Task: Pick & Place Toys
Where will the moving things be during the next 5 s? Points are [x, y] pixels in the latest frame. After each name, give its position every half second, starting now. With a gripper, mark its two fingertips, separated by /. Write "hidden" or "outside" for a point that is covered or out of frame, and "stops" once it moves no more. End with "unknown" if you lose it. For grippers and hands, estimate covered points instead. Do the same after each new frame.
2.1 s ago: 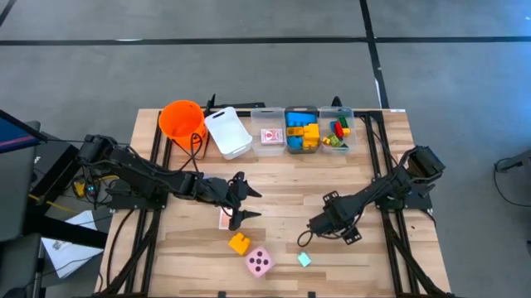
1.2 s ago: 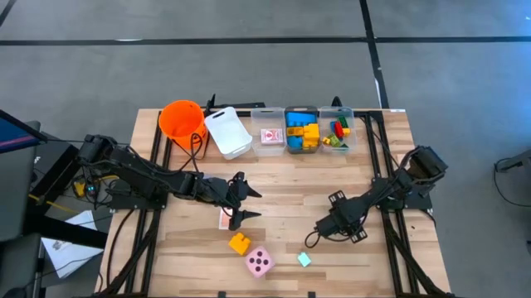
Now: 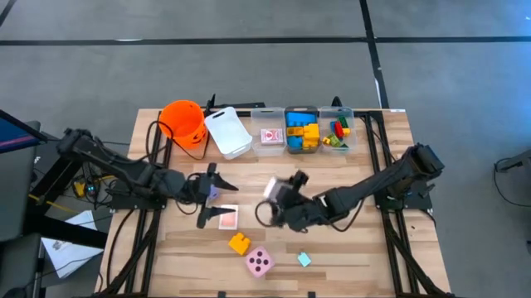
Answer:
pink card box: [273, 188] [273, 124] [274, 110] [266, 121] [257, 131] stops
red and white card box: [228, 218] [228, 218] [228, 218] [228, 218] [228, 218] [228, 218] [229, 218] [236, 218] [251, 221] [251, 221] [255, 218]
purple die: [208, 191] [208, 191] [208, 191] [208, 191] [208, 191] [206, 188] [208, 188] [219, 185] [235, 186] stops
robot's left gripper: [238, 188]/[236, 207] [235, 184]/[235, 204] [234, 185]/[235, 204] [234, 185]/[235, 204] [235, 187]/[236, 205] [224, 206]/[227, 218] [210, 216]/[210, 216] [237, 214]/[237, 214] [230, 214]/[230, 214] [237, 225]/[237, 225] [241, 227]/[241, 227]
robot's right gripper: [265, 197]/[274, 181] [268, 129]/[282, 121] [264, 116]/[278, 109] [257, 130]/[268, 121] [258, 198]/[268, 180] [273, 226]/[283, 207] [275, 220]/[286, 203] stops

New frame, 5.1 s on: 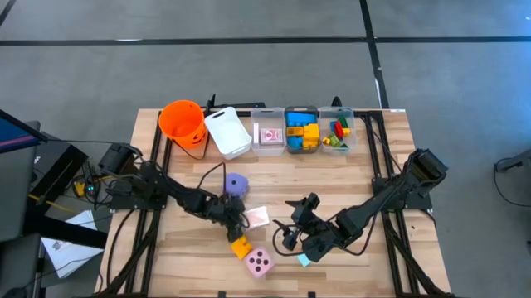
red and white card box: [256, 218] [262, 212] [264, 210] [264, 209] [262, 204] stops
purple die: [236, 186] [237, 179] [237, 178] [237, 178] [238, 176] stops
robot's left gripper: [243, 220]/[243, 220] [253, 211]/[253, 211] [254, 211]/[254, 211] [247, 208]/[247, 208] [247, 203]/[247, 203] stops
robot's right gripper: [274, 219]/[285, 202] [282, 217]/[292, 200] [288, 221]/[297, 205] [270, 223]/[277, 207] [268, 216]/[276, 201] [267, 217]/[275, 201] [266, 219]/[273, 203] [268, 216]/[276, 201] stops

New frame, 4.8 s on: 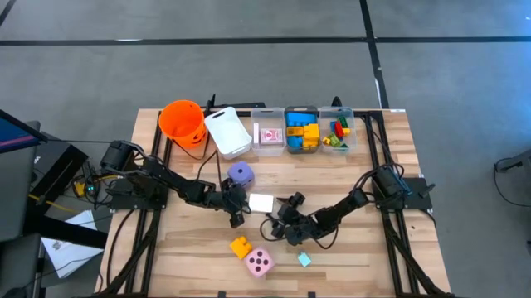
red and white card box: [261, 203] [261, 203] [261, 203] [261, 203] [264, 203] [266, 201] [273, 166] [270, 148] [269, 141] stops
robot's left gripper: [248, 203]/[248, 203] [248, 203]/[248, 203] [248, 204]/[248, 204] [248, 203]/[248, 203] [250, 202]/[250, 202] [250, 200]/[250, 200] [235, 179]/[235, 179] [236, 180]/[236, 180] [237, 183]/[237, 183] [237, 191]/[238, 195] [239, 218]/[236, 228]
robot's right gripper: [268, 211]/[277, 197] [266, 214]/[277, 196] [265, 212]/[276, 195] [264, 213]/[273, 195] [261, 214]/[270, 197] [264, 213]/[270, 199] [268, 173]/[281, 161] [264, 132]/[277, 123] [258, 157]/[269, 142] [267, 208]/[276, 189] [280, 241]/[286, 220]

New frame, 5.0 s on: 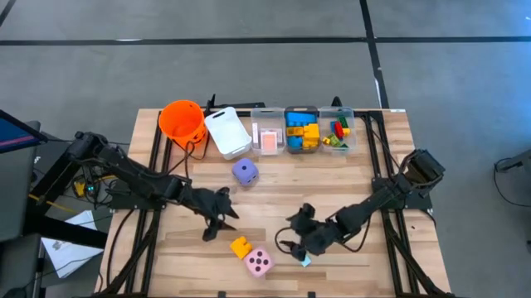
small teal block: [304, 259] hidden [304, 259] hidden [308, 234] [302, 197] [308, 132] hidden [334, 145] [331, 159] [330, 168]
grey bin with large blocks: [302, 130] [302, 130] [302, 130] [302, 130] [302, 130] [302, 130] [302, 130] [302, 130] [301, 137] [297, 156] [294, 167]
clear bin with small blocks: [338, 130] [338, 130] [338, 130] [338, 130] [338, 130] [338, 130] [338, 130] [338, 130] [337, 135] [335, 147] [334, 155]
robot's left gripper: [239, 218]/[236, 228] [240, 219]/[236, 233] [240, 219]/[237, 232] [240, 219]/[237, 232] [240, 219]/[238, 231] [242, 211]/[242, 224] [241, 203]/[243, 216] [233, 209]/[236, 220] [234, 201]/[238, 211] [241, 201]/[242, 211] [241, 200]/[243, 211]
robot's right gripper: [280, 241]/[286, 220] [290, 249]/[303, 233] [295, 266]/[311, 251] [297, 266]/[311, 255] [298, 248]/[305, 243] [296, 206]/[304, 202] [302, 131]/[309, 128] [326, 125]/[332, 121] [324, 134]/[333, 125] [304, 160]/[310, 149] [300, 163]/[311, 153]

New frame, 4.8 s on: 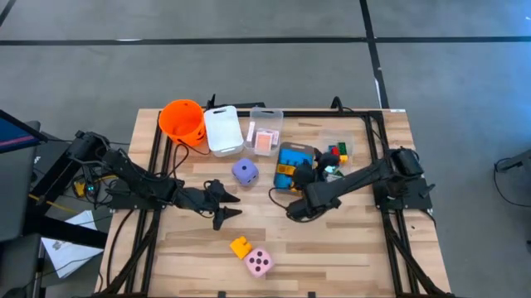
grey bin with large blocks: [294, 167] [294, 167] [294, 167] [294, 167] [295, 162] [298, 149] [301, 138] stops
robot's right gripper: [305, 157]/[314, 148] [292, 185]/[301, 177] [288, 198]/[288, 197] [282, 204]/[282, 204] [285, 186]/[285, 186] [293, 167]/[293, 167] [303, 158]/[303, 158] [300, 177]/[300, 177] [307, 202]/[307, 202] [328, 208]/[328, 208] [337, 194]/[337, 194]

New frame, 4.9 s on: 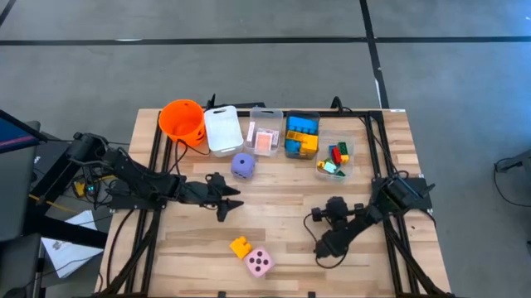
small teal block: [330, 167] [330, 166] [333, 156] [332, 150] stops
clear bin with small blocks: [335, 155] [336, 153] [338, 143] [337, 137] stops
robot's left gripper: [241, 193]/[244, 202] [241, 194]/[244, 203] [241, 194]/[244, 203] [240, 192]/[244, 202] [241, 192]/[243, 203] [241, 177]/[245, 190] [231, 168]/[236, 179] [224, 161]/[231, 170] [218, 154]/[225, 162] [226, 155]/[233, 163] [234, 169]/[238, 178]
robot's right gripper: [334, 197]/[334, 197] [341, 183]/[341, 183] [344, 169]/[344, 169] [341, 163]/[341, 163] [314, 183]/[314, 183] [289, 204]/[289, 204] [269, 197]/[269, 197] [270, 198]/[271, 190] [270, 196]/[272, 182] [271, 190]/[274, 176] [270, 190]/[273, 177]

